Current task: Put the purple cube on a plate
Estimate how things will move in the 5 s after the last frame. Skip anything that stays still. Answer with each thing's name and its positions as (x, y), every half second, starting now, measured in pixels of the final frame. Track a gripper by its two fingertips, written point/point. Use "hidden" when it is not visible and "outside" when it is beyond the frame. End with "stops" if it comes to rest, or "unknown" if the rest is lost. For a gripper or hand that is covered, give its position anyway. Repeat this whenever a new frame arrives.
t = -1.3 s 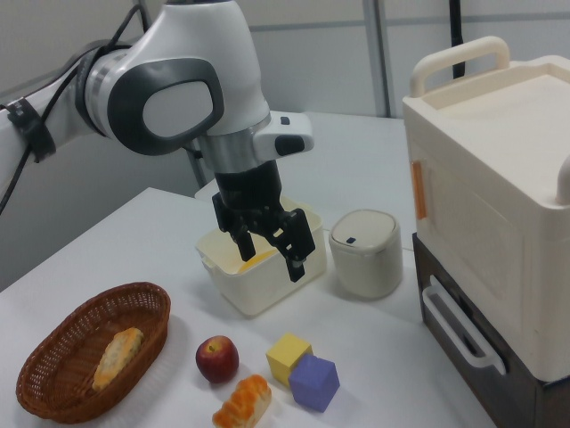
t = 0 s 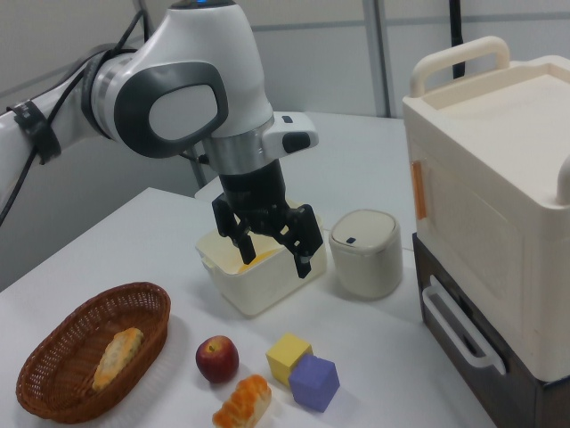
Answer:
purple cube: (313, 383) (313, 383) (313, 383) (313, 383) (313, 383) (313, 383) (314, 382) (315, 381) (318, 382) (334, 388) (349, 395)
gripper: (304, 274)/(254, 262) (303, 273)/(253, 262) (304, 279)/(254, 268) (325, 303)/(278, 293) (331, 347)/(283, 337) (330, 389)/(282, 377) (331, 407)/(284, 394) (337, 398)/(291, 386) (341, 390)/(300, 378) (336, 385)/(310, 378) (350, 383)/(322, 372)

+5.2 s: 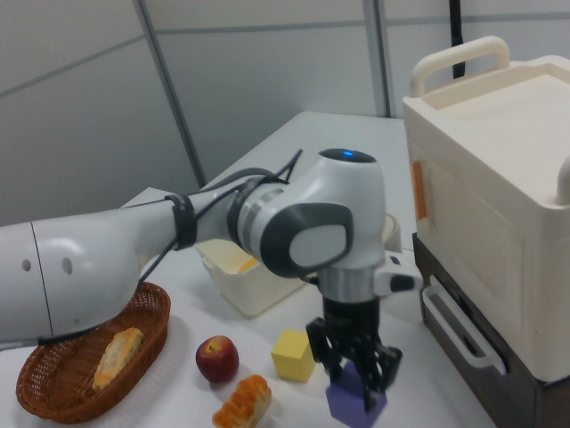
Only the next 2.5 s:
gripper: (368, 406)/(338, 391) outside outside outside (343, 337)/(287, 334) (300, 292)/(252, 283)

